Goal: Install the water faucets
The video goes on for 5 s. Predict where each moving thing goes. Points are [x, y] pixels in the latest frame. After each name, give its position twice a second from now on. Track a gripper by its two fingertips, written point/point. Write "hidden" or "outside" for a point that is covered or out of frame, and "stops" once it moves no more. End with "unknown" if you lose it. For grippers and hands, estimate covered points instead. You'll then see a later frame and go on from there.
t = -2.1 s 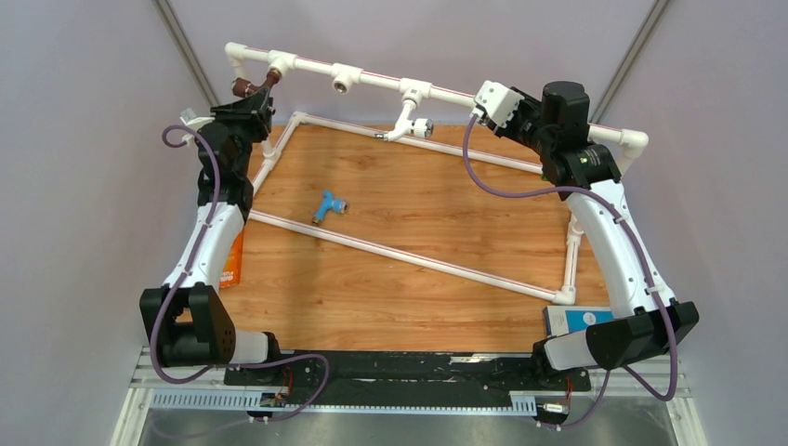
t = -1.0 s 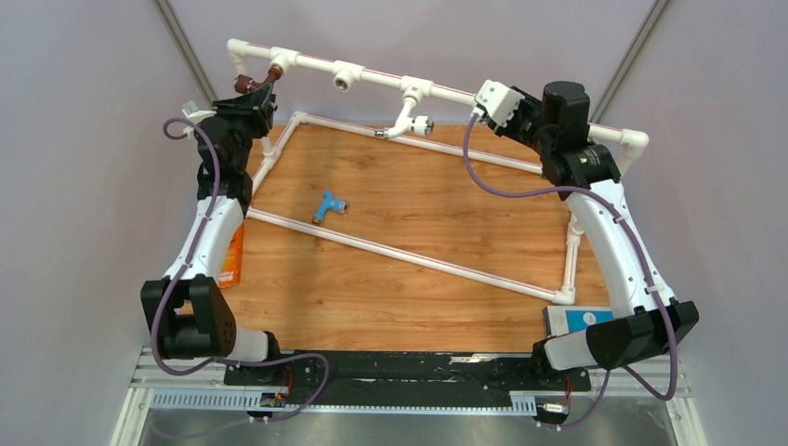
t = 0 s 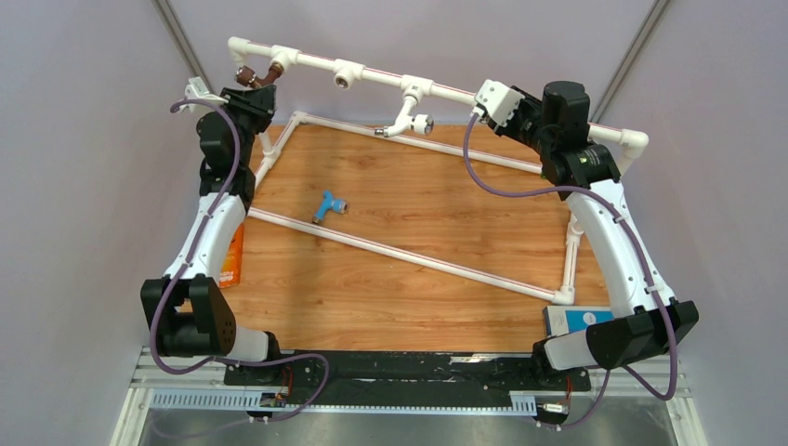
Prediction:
robot's left gripper: [270, 91]/[273, 86] [270, 91]/[276, 88] [267, 92]/[275, 92] [262, 93]/[270, 97] [259, 96]/[266, 102] [259, 96]/[273, 106] [253, 101]/[278, 114] [240, 126]/[264, 127] [247, 132]/[245, 111] [265, 124]/[254, 100] [267, 105]/[257, 88]

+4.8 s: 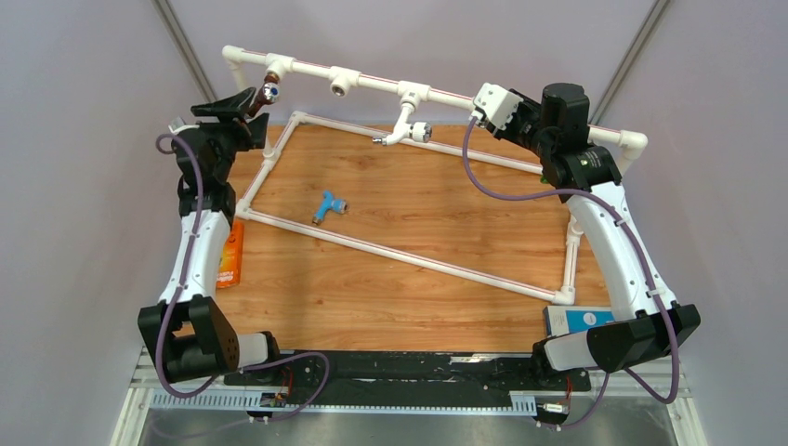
robot's left gripper: [265, 112]/[252, 89] [270, 95]/[265, 87] [270, 91]/[271, 84] [261, 98]/[273, 103] [256, 101]/[281, 127] [236, 107]/[279, 119] [250, 138]/[254, 110] [257, 122]/[247, 96] [253, 94]/[253, 94] [263, 106]/[264, 107] [250, 105]/[280, 128]

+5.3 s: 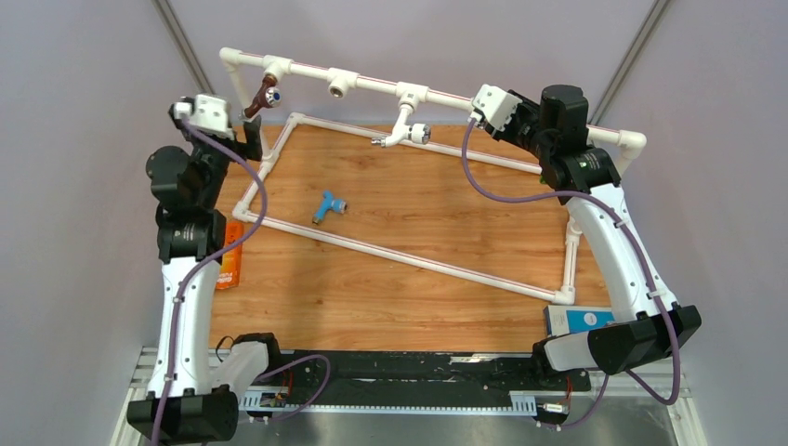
robot's left gripper: [217, 106]/[260, 116] [248, 127]/[252, 100] [265, 117]/[253, 91] [260, 96]/[259, 91] [255, 103]/[263, 108] [249, 94]/[283, 111] [214, 118]/[233, 102] [244, 122]/[237, 97] [252, 102]/[245, 85] [253, 96]/[257, 92] [252, 107]/[260, 114]

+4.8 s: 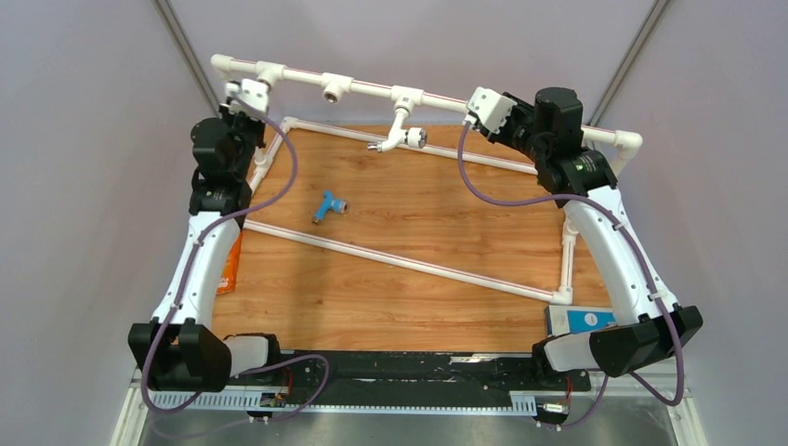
robot's left gripper: [252, 104]/[261, 107] [253, 103]/[279, 122] [212, 119]/[247, 106] [256, 132]/[257, 105] [252, 102]/[250, 96] [254, 102]/[265, 104] [251, 107]/[270, 127] [211, 109]/[251, 110] [244, 123]/[248, 99] [253, 100]/[253, 92] [253, 107]/[261, 113]

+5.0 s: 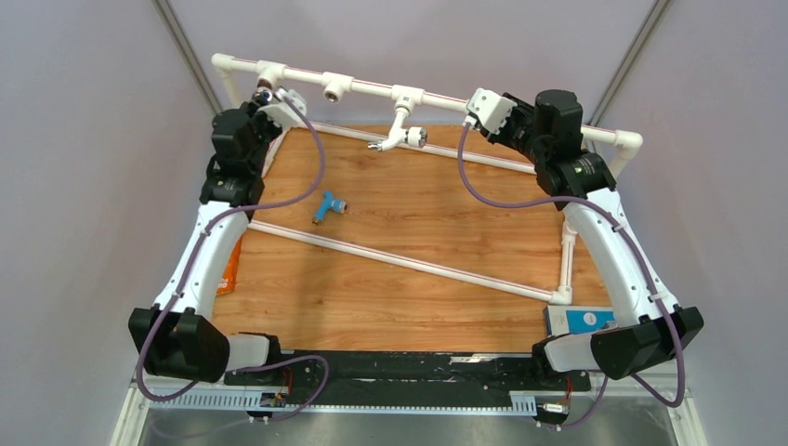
brown faucet: [256, 99] [260, 106] [257, 107] [256, 107] [255, 106] [250, 112] [246, 112] [245, 112] [245, 112] [243, 109] [241, 103]
robot's left gripper: [253, 106]/[261, 113] [254, 109]/[275, 134] [220, 123]/[261, 121] [243, 136]/[251, 114] [253, 104]/[255, 100] [249, 115]/[258, 121] [254, 113]/[277, 137] [216, 113]/[250, 103] [226, 132]/[221, 107] [248, 118]/[238, 98] [250, 109]/[252, 104]

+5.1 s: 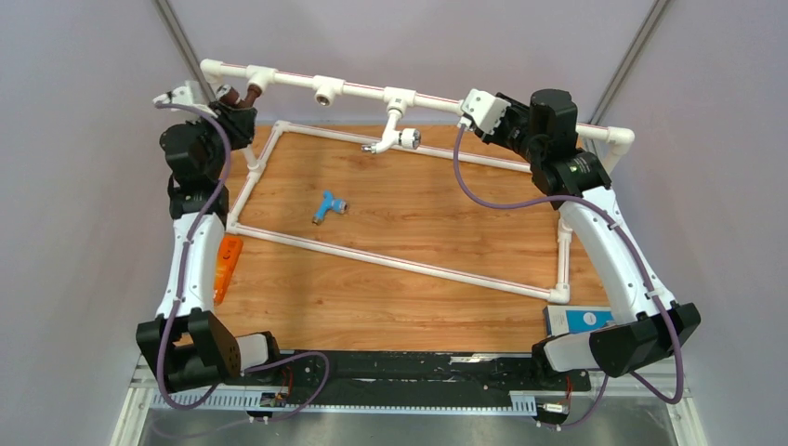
robot's left gripper: [249, 111]/[256, 109] [239, 114]/[259, 131] [239, 112]/[276, 122] [234, 129]/[240, 108] [243, 129]/[231, 105] [245, 118]/[233, 101] [240, 113]/[241, 100] [234, 105]/[250, 106] [195, 130]/[224, 123] [181, 191]/[211, 181] [189, 216]/[219, 206]
robot's right gripper: [497, 120]/[504, 107] [498, 122]/[505, 109] [497, 122]/[505, 109] [497, 122]/[505, 109] [497, 122]/[505, 109] [495, 121]/[503, 108] [495, 121]/[503, 108] [496, 120]/[503, 107] [484, 129]/[509, 98] [507, 104]/[556, 77] [564, 170]/[622, 168]

